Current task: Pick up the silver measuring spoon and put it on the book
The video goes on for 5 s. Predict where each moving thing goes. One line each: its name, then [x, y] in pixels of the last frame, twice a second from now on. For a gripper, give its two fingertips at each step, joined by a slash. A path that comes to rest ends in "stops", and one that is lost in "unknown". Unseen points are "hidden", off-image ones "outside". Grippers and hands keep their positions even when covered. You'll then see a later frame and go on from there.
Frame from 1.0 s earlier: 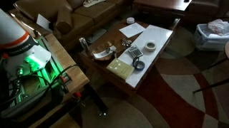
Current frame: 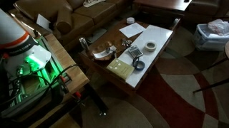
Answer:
silver measuring spoon: [109, 50] [109, 50] [109, 50] [109, 50] [109, 50] [109, 50] [109, 50] [109, 50] [109, 50] [110, 49] [113, 40]
gripper: outside [94, 12]/[92, 8] [94, 18]/[92, 14] [99, 26]/[100, 20] [100, 36]/[103, 30] [103, 35]/[106, 28] [104, 46]/[108, 40] [107, 48]/[110, 43] [108, 49]/[110, 45] [109, 47]/[109, 47] [110, 39]/[111, 38]

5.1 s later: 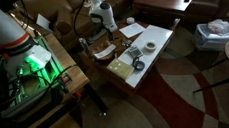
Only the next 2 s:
silver measuring spoon: [113, 39] [119, 45] [125, 52] [129, 58] [127, 64]
gripper: [112, 38]/[112, 37] [122, 44]/[122, 44] [123, 47]/[123, 47] [129, 57]/[129, 57] [126, 63]/[126, 62]

